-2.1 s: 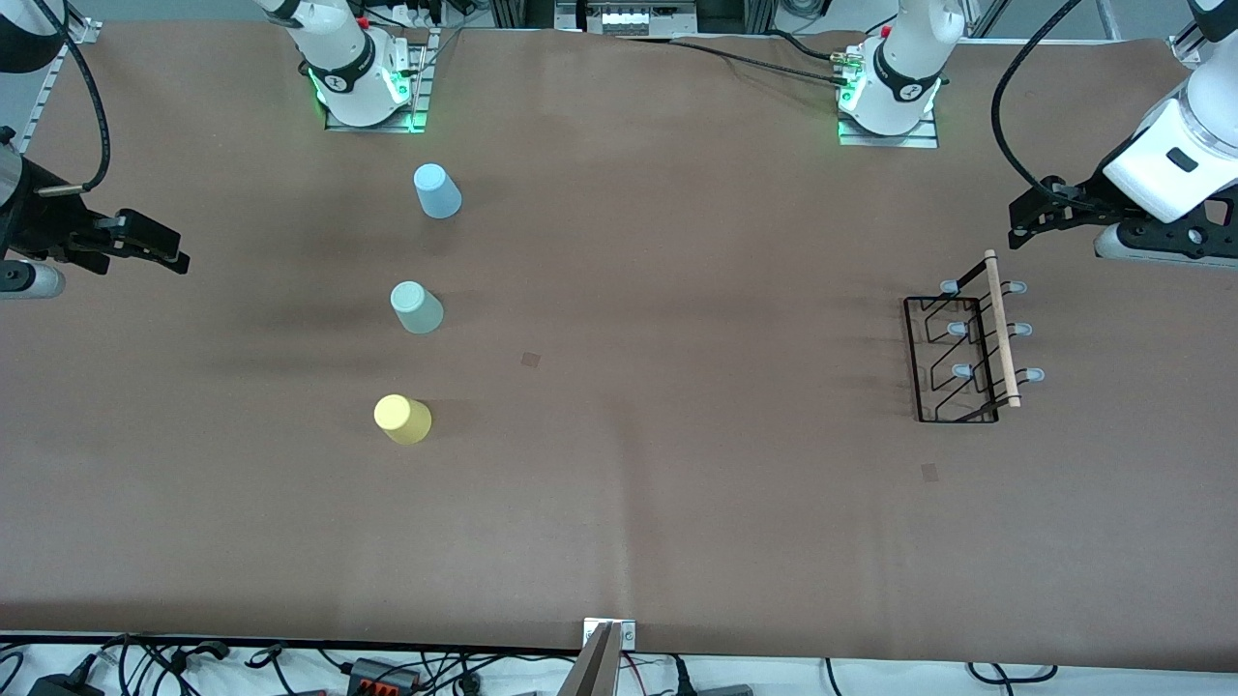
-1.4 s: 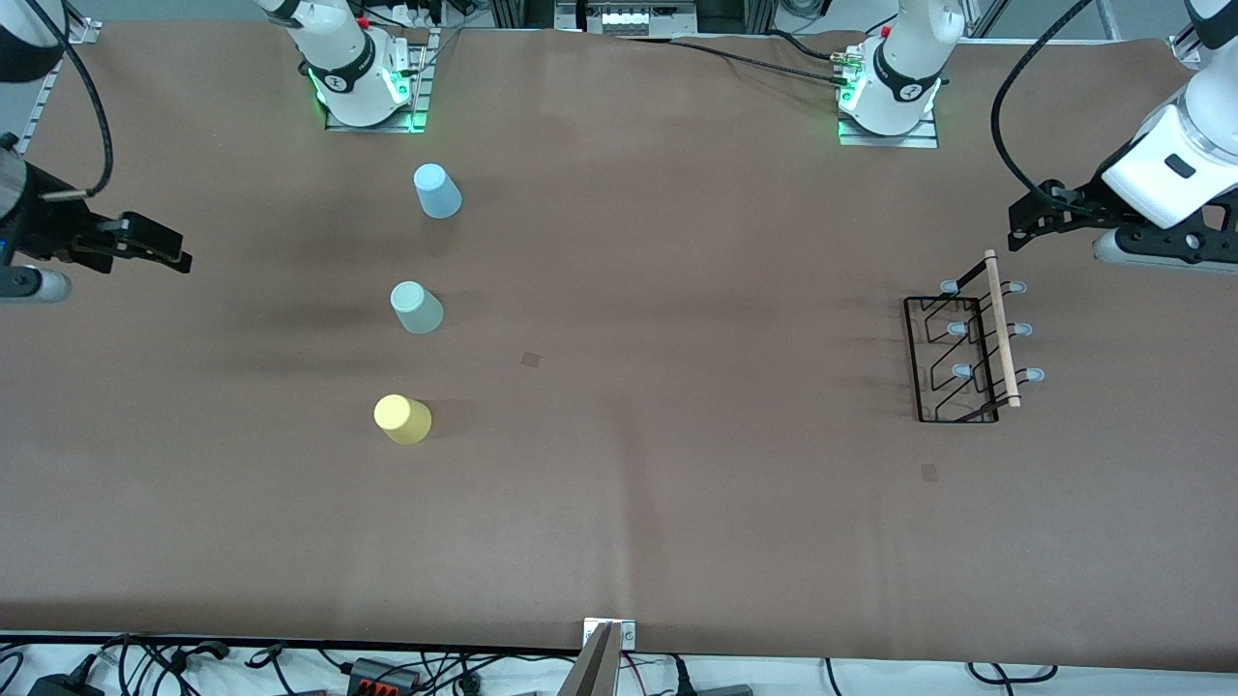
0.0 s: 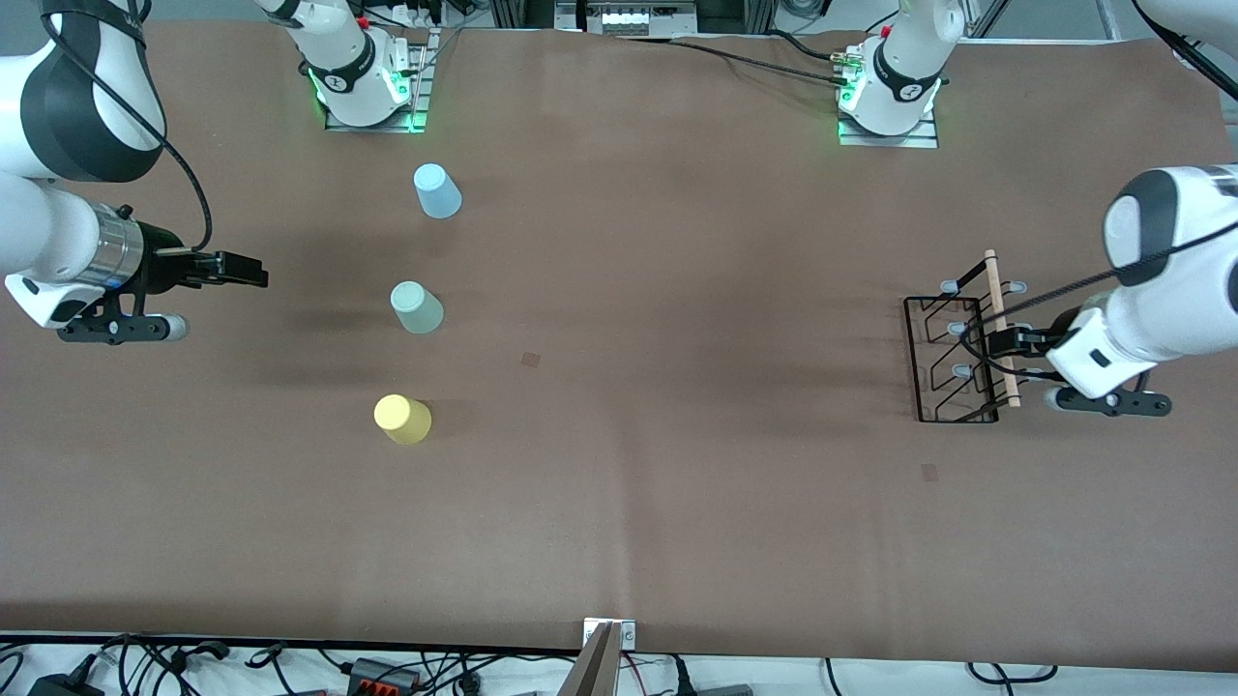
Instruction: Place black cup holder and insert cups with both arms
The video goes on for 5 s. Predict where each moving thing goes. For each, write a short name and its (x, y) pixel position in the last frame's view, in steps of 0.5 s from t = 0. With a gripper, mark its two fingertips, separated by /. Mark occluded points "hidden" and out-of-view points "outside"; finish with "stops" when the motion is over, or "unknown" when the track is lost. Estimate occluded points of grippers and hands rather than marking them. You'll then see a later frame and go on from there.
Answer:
black wire cup holder with wooden handle: (969, 346) (969, 346) (969, 346) (970, 348) (954, 344) (854, 335) (714, 331) (657, 324) (642, 319) stops
robot's left gripper: (995, 352)/(1058, 356) (972, 334)/(1028, 339) (978, 334)/(1018, 337) (992, 334)/(1002, 335) (996, 331)/(1007, 333) (858, 307)/(870, 310) (704, 303)/(715, 304) (648, 301)/(658, 301) (636, 299)/(646, 299) (627, 308)/(649, 308) (629, 316)/(688, 319)
robot's right gripper: (202, 281)/(263, 280) (211, 274)/(271, 272) (232, 266)/(292, 262) (243, 253)/(301, 249) (249, 253)/(308, 248) (285, 297)/(339, 299) (344, 311)/(394, 316) (366, 312)/(415, 316) (383, 313)/(430, 316) (391, 309)/(437, 311) (399, 306)/(446, 309)

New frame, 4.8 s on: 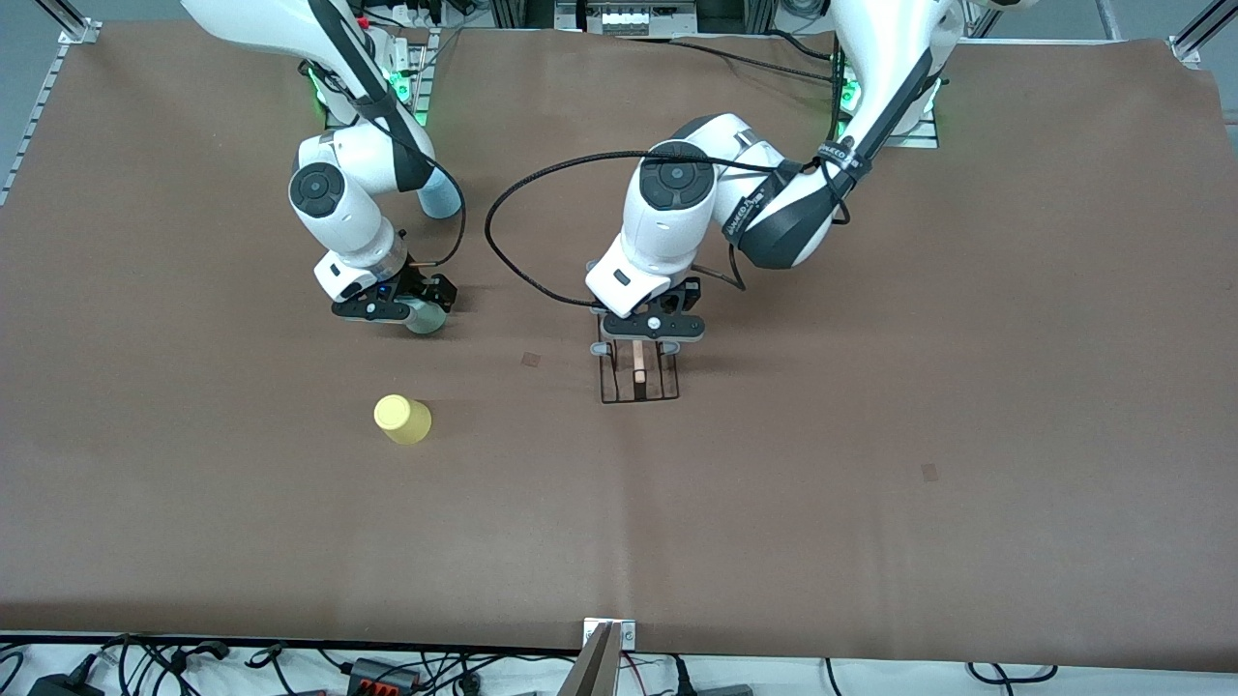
pale green cup: (422, 309) (423, 309) (422, 311) (426, 289) (506, 258) (567, 265) (579, 265) (584, 267) (595, 278) stops
robot's left gripper: (618, 312)/(661, 314) (706, 324)/(769, 332) (823, 312)/(889, 328) (899, 320)/(970, 333) (962, 339)/(1037, 345) (997, 325)/(1073, 328) (962, 242)/(1045, 248) (1007, 264)/(1086, 265) (1045, 245)/(1124, 242) (1021, 239)/(1099, 240) (1034, 252)/(1111, 252)
robot's right gripper: (399, 306)/(445, 309) (398, 307)/(444, 310) (404, 310)/(438, 313) (391, 291)/(428, 296) (490, 247)/(527, 263) (552, 252)/(587, 271) (566, 251)/(599, 271) (570, 251)/(602, 270) (548, 265)/(594, 291) (379, 347)/(436, 356) (361, 400)/(415, 398)

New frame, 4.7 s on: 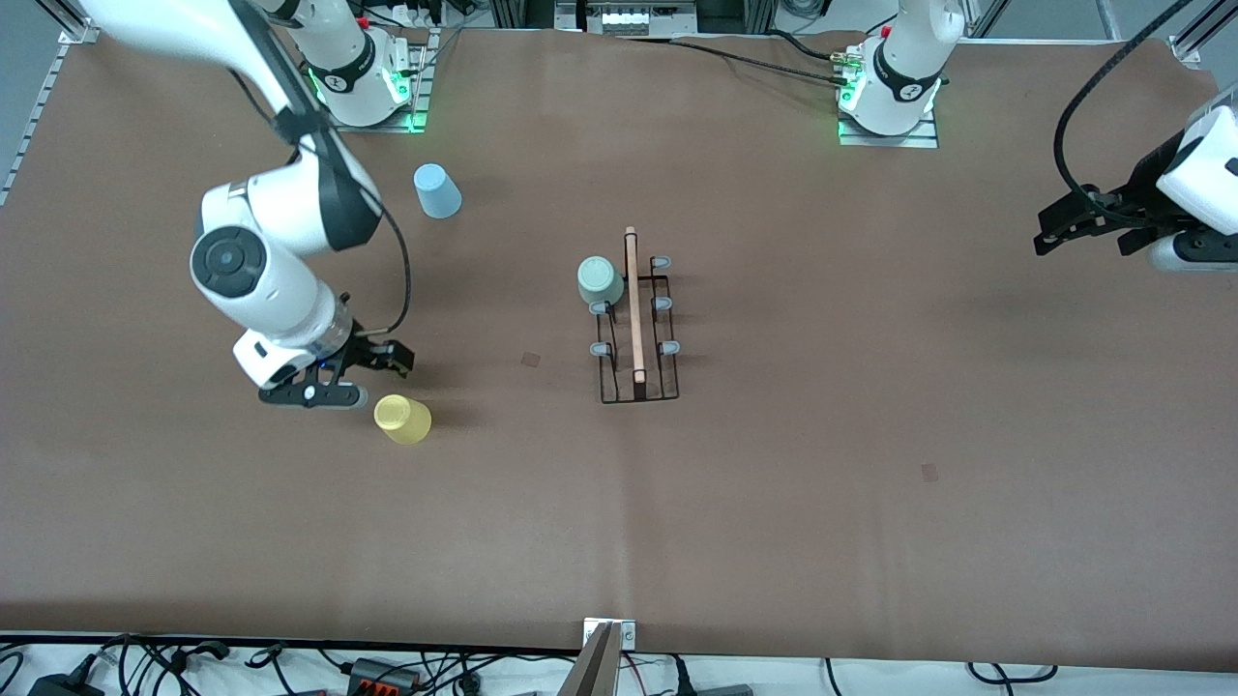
yellow cup: (402, 418) (402, 418) (402, 418) (403, 419) (403, 422) (404, 424) (402, 417) (463, 390) (563, 355) (595, 353) (603, 350)
robot's right gripper: (344, 372)/(401, 374) (372, 403)/(424, 400) (369, 416)/(420, 414) (381, 418)/(431, 415) (372, 420)/(423, 418) (381, 421)/(424, 418) (374, 424)/(415, 417) (442, 371)/(489, 373) (544, 341)/(587, 351) (573, 341)/(615, 351) (582, 338)/(623, 348)

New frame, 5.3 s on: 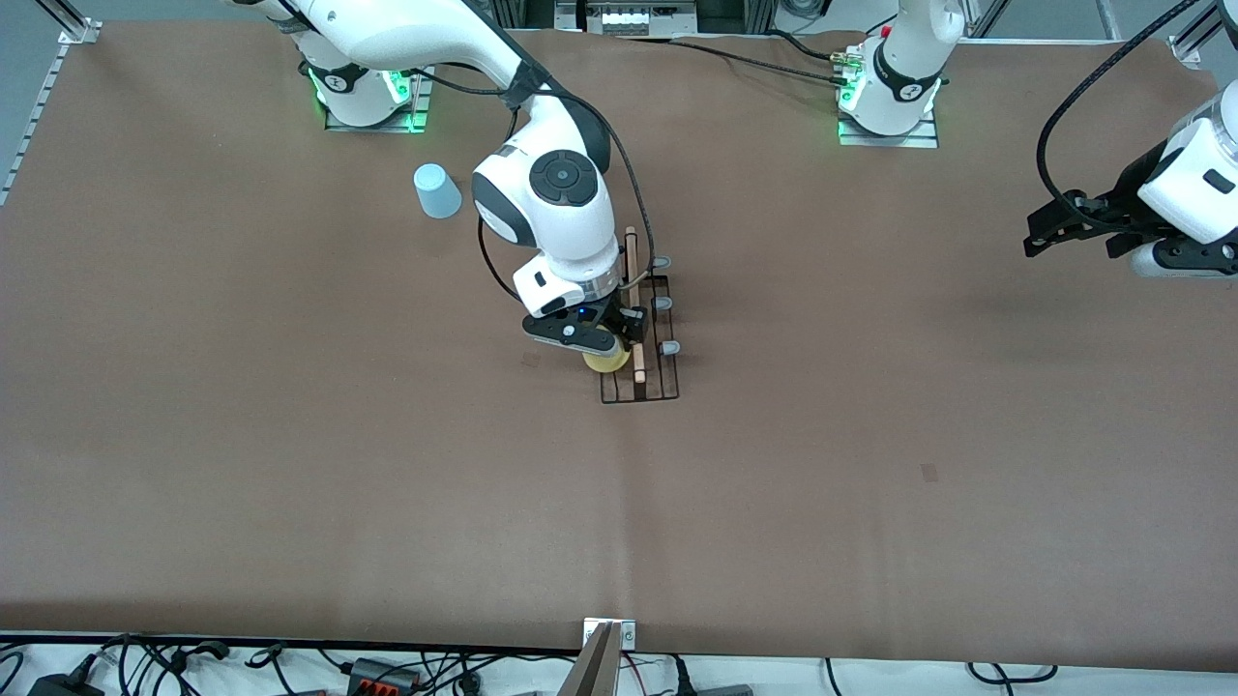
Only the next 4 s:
robot's right gripper: (581, 336)/(626, 347) (532, 342)/(588, 358) (224, 309)/(291, 325) (20, 240)/(91, 266) (32, 220)/(106, 244) (68, 224)/(143, 234) (39, 242)/(118, 245) stops

